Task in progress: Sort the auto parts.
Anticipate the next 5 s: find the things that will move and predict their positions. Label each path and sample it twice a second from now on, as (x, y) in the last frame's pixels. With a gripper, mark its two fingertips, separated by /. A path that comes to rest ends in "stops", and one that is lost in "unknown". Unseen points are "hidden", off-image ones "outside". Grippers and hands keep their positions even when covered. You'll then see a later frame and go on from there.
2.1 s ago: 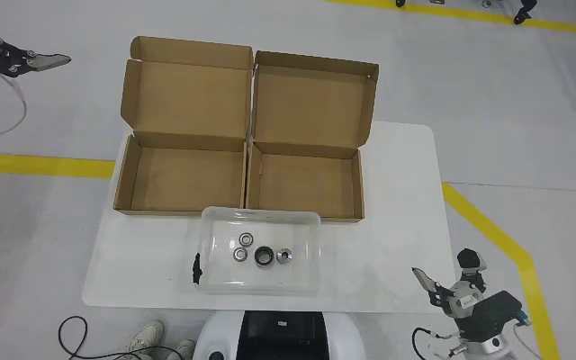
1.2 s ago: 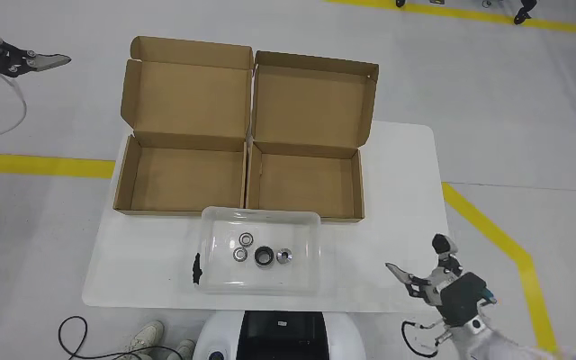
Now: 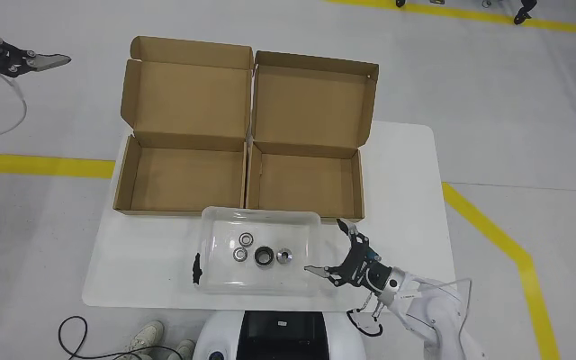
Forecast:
large dark metal sleeve: (264, 256) (264, 256) (264, 256) (264, 256) (264, 256) (264, 256) (258, 252) (247, 240) (232, 210) (233, 163) (235, 150)
robot's right gripper: (305, 271)/(338, 218) (294, 273)/(323, 215) (262, 281)/(275, 220) (259, 278)/(269, 227) (257, 279)/(264, 231) (260, 272)/(264, 237) (252, 267)/(254, 246) (240, 258)/(244, 235) (225, 227)/(232, 197) (221, 184)/(234, 144) (217, 174)/(232, 130)

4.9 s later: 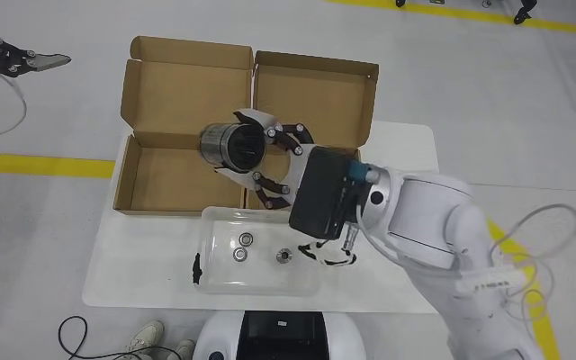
large dark metal sleeve: (232, 147) (245, 161) (266, 171) (273, 177) (275, 178) stops
robot's right gripper: (218, 171)/(233, 127) (232, 178)/(246, 146) (250, 183)/(263, 161) (254, 180)/(267, 163) (259, 177)/(272, 163) (264, 181)/(277, 168) (256, 191)/(289, 157) (246, 199)/(278, 148) (245, 235)/(272, 172) (259, 266)/(274, 212) (273, 273)/(284, 230)

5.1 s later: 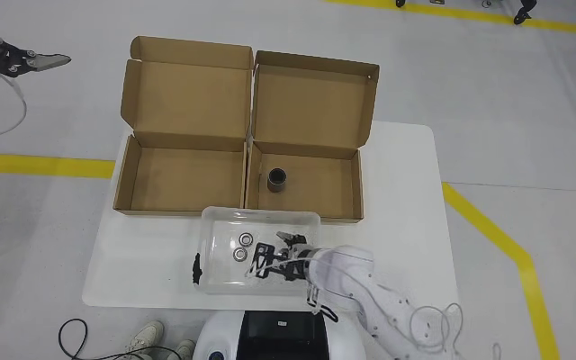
small silver splined sleeve: (284, 256) (277, 253) (269, 251) (249, 232) (236, 195) (232, 162) (244, 161) (261, 180) (263, 180) (265, 181) (275, 178)
robot's right gripper: (274, 273)/(284, 234) (278, 271)/(283, 245) (267, 260)/(269, 251) (245, 238)/(249, 227) (229, 203)/(233, 187) (223, 173)/(227, 149) (237, 172)/(242, 158) (256, 190)/(260, 179) (256, 191)/(261, 180) (257, 191)/(261, 180) (270, 185)/(275, 176)

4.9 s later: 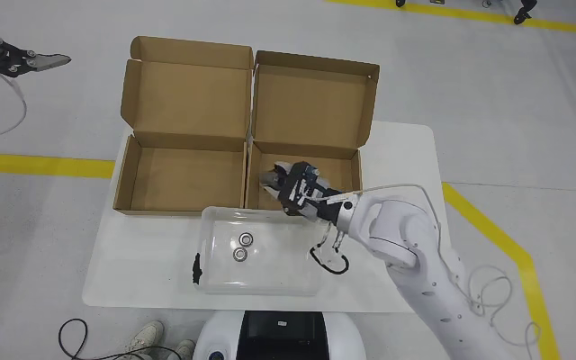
small silver splined sleeve: (272, 179) (289, 175) (301, 175) (306, 180) stops
robot's right gripper: (266, 186)/(271, 177) (282, 178)/(288, 170) (300, 172)/(306, 167) (300, 180)/(306, 175) (295, 186)/(311, 175) (284, 186)/(313, 162) (272, 198)/(298, 163) (253, 225)/(280, 177) (250, 229)/(280, 177) (249, 230)/(280, 177) (231, 265)/(254, 204)

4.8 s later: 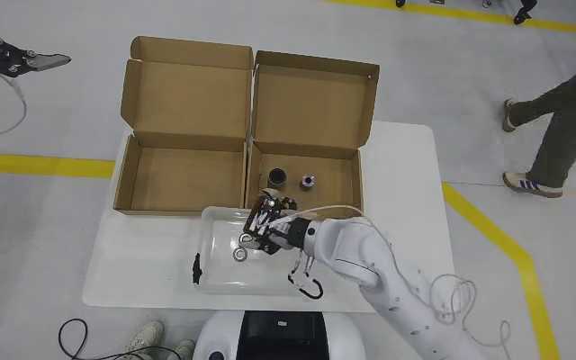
small metal bearing: (246, 239) (246, 239) (246, 239) (246, 239) (246, 239) (245, 239) (244, 239) (241, 239) (234, 239) (219, 223) (202, 202)
robot's right gripper: (241, 249)/(268, 191) (222, 277)/(243, 216) (231, 271)/(251, 226) (243, 254)/(255, 230) (248, 254)/(259, 231) (245, 253)/(256, 229) (237, 255)/(248, 230) (238, 246)/(242, 237) (231, 243)/(234, 237) (212, 242)/(215, 235) (195, 209)/(198, 200)

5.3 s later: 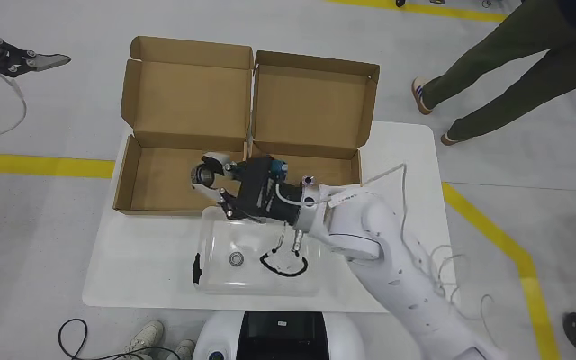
small metal bearing: (203, 176) (202, 140) (198, 128) (195, 142) (199, 163) (195, 175) (197, 179) hidden hidden hidden (187, 184)
robot's right gripper: (195, 184)/(199, 174) (194, 153)/(198, 139) (190, 140)/(195, 125) (187, 152)/(191, 141) (191, 168)/(196, 161) (188, 177)/(192, 170) (189, 178)/(193, 173) (199, 187)/(203, 182) (204, 188)/(213, 178) (196, 181)/(207, 169) (170, 189)/(179, 173)

